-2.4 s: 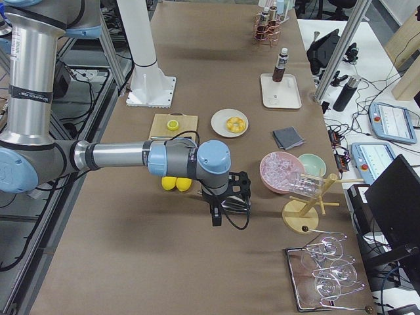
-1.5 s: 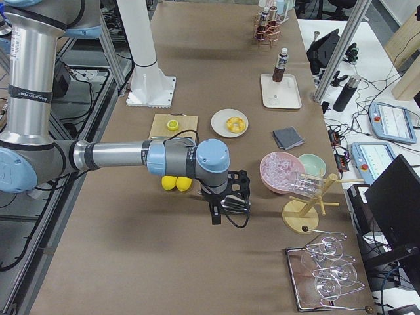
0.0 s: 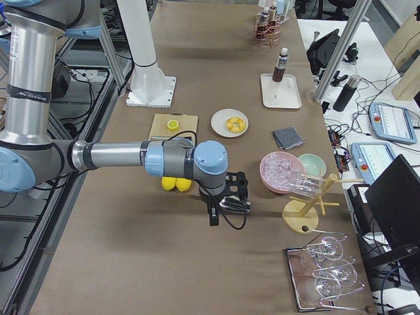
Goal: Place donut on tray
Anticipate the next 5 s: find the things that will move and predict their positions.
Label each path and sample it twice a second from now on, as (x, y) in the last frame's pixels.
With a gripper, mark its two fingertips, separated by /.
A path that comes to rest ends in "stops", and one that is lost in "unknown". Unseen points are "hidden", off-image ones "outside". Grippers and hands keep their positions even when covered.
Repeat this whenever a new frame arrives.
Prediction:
yellow glazed donut: (236, 125) hidden hidden hidden hidden hidden (236, 125) (236, 125) (236, 124) (238, 124) (246, 110)
round white plate: (230, 123) (230, 123) (230, 123) (230, 123) (230, 123) (230, 123) (230, 123) (230, 123) (231, 122) (232, 122) (242, 107)
black robot gripper: (214, 226)/(214, 222) (219, 212)/(220, 209) (225, 198)/(225, 195) (230, 184)/(230, 180) (230, 167)/(231, 164) (230, 150)/(231, 147) (229, 136)/(230, 134) (226, 140)/(227, 137) (225, 139)/(226, 136) (226, 135)/(227, 133) (233, 119)/(232, 117)

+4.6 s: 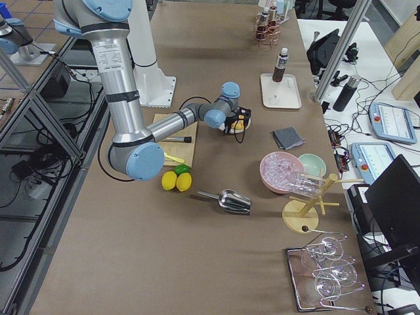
yellow glazed donut: (238, 123) (252, 105) (272, 91) (278, 91) (282, 93) (284, 93) (286, 94) stops
round white plate: (233, 121) (247, 102) (268, 88) (273, 88) (277, 89) (279, 90) (281, 91) stops
black robot gripper: (226, 134)/(227, 132) (237, 114)/(237, 112) (256, 97)/(255, 95) (262, 95)/(260, 93) (265, 94)/(264, 93) (266, 94)/(264, 92) (267, 94)/(265, 91) (267, 94)/(265, 91) (257, 100)/(254, 97) (244, 131)/(242, 128) (230, 170)/(230, 166)

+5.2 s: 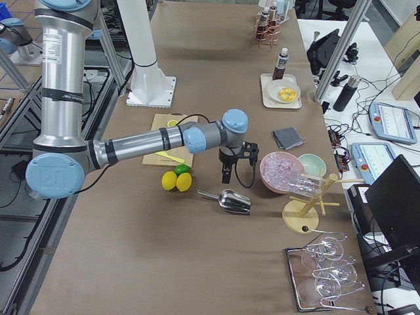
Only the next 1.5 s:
black robot gripper: (226, 183)/(226, 180) (221, 208)/(222, 205) (217, 233)/(218, 229) (213, 256)/(214, 252)

